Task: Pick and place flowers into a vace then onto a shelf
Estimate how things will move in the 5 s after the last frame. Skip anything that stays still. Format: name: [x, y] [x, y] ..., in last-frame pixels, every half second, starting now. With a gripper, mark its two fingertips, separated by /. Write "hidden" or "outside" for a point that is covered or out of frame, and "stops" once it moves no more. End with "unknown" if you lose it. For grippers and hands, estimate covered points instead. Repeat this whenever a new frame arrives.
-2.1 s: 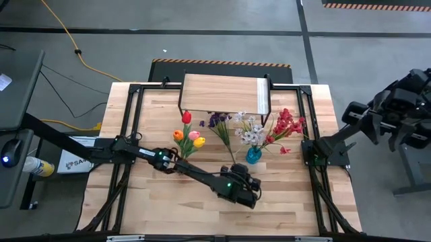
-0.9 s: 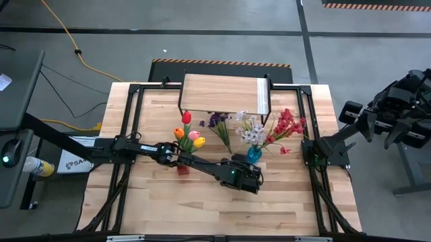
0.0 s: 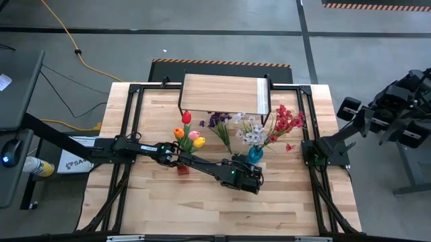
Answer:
purple flower bunch: [221, 132] [221, 132] [221, 132] [221, 132] [221, 132] [221, 132] [221, 132] [222, 132] [231, 132] [235, 134] [237, 138]
robot's left gripper: [245, 159]/[248, 160] [246, 160]/[249, 160] [246, 161]/[249, 161] [239, 162]/[242, 163] [237, 157]/[240, 158] [233, 158]/[236, 158] [232, 157]/[235, 158] [233, 158]/[236, 158] [232, 159]/[235, 160] [234, 164]/[234, 164] [233, 169]/[234, 169]
robot's right gripper: [377, 144]/[363, 138] [376, 143]/[362, 137] [372, 144]/[359, 138] [370, 145]/[357, 139] stops

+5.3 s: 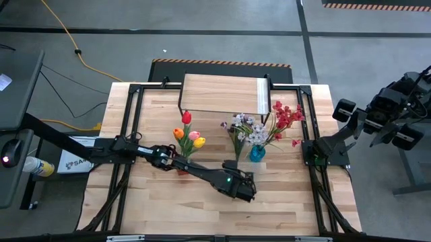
purple flower bunch: [238, 140] [235, 146] [233, 152] [231, 162] [230, 166] [230, 166] [230, 166] [231, 166] [231, 167] [233, 169] [234, 177]
robot's left gripper: [234, 174]/[234, 174] [231, 177]/[231, 177] [229, 184]/[229, 184] [224, 198]/[224, 198] [221, 203]/[224, 203] [223, 197]/[228, 198] [224, 188]/[231, 189] [225, 187]/[231, 188] [223, 188]/[229, 189] [230, 194]/[230, 194] [227, 203]/[227, 203]

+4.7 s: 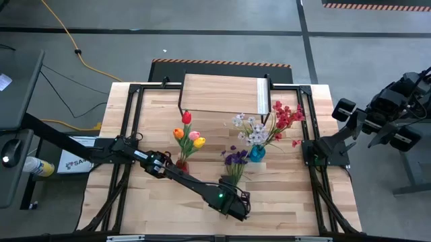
purple flower bunch: [235, 170] [233, 182] [239, 180] [248, 181] [252, 179] [250, 165] [263, 158] [268, 157] [271, 153] stops
robot's left gripper: [231, 195]/[231, 195] [226, 207]/[226, 207] [227, 204]/[227, 204] [239, 210]/[239, 210] [246, 218]/[246, 218] [240, 195]/[240, 195] [253, 185]/[253, 186] [254, 186]/[254, 187] [256, 183]/[256, 183] stops
robot's right gripper: [366, 147]/[353, 141] [366, 147]/[354, 141] [362, 149]/[350, 142] [346, 146]/[335, 139] [335, 144]/[325, 136] [308, 186]/[298, 179] [280, 193]/[271, 184] [270, 185]/[258, 169] [265, 180]/[254, 164] [262, 178]/[253, 165] [257, 171]/[256, 170]

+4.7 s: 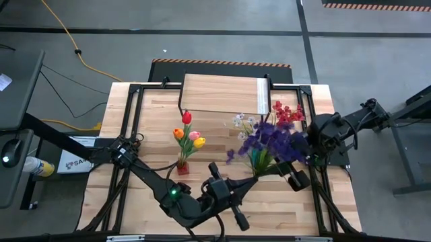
purple flower bunch: [269, 149] [273, 154] [287, 161] [289, 176] [272, 176] [272, 160] [272, 144] [270, 136] [268, 135] stops
white flower bunch: [253, 132] [253, 132] [253, 132] [253, 132] [253, 132] [253, 132] [253, 132] [251, 134] [248, 137] [249, 138] [248, 141]
robot's left gripper: [257, 180]/[257, 180] [256, 180]/[258, 183] [248, 182]/[255, 195] [246, 185]/[251, 195] [250, 198]/[254, 207] [243, 220]/[245, 226] [236, 234]/[236, 235] stops
robot's right gripper: [258, 173]/[254, 166] [257, 173]/[257, 172] [282, 167]/[282, 167] [290, 174]/[290, 174] [274, 170]/[274, 170] [269, 158]/[269, 158] [266, 144]/[266, 144] [263, 138]/[263, 138] stops

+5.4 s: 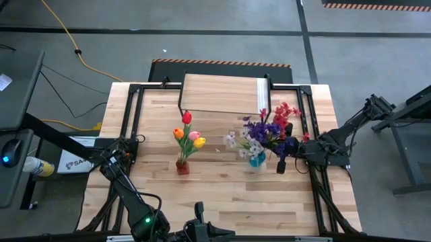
purple flower bunch: [267, 136] [269, 134] [276, 130] stops
white flower bunch: [248, 145] [248, 143] [248, 144] [247, 148] [247, 146] [253, 141] [255, 140] [255, 139] stops
robot's left gripper: [235, 233]/[235, 235] [234, 231]/[235, 233] [234, 230]/[235, 232] [234, 229]/[234, 231] [234, 228]/[234, 230] [234, 228]/[234, 230] [233, 226]/[234, 228] stops
robot's right gripper: [261, 144]/[261, 144] [263, 141]/[263, 141] [266, 140]/[266, 140] [266, 142]/[266, 142] [266, 143]/[266, 143] [271, 139]/[271, 139] stops

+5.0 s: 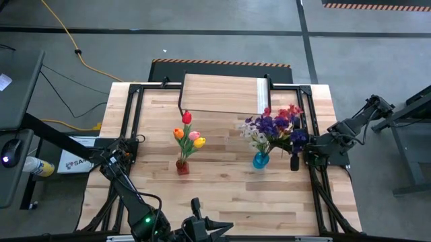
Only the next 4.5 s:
purple flower bunch: [275, 132] [271, 134] [270, 134] [270, 135] [270, 136] [270, 137] [270, 137] [270, 137] [270, 139] [270, 147]
robot's right gripper: [270, 142]/[270, 142] [267, 145]/[267, 145] [266, 145]/[266, 145] [267, 147]/[267, 147] [267, 148]/[267, 148] [268, 150]/[268, 149] [268, 148]/[268, 147] [269, 146]/[269, 146] [269, 150]/[269, 148] [270, 155]/[270, 151]

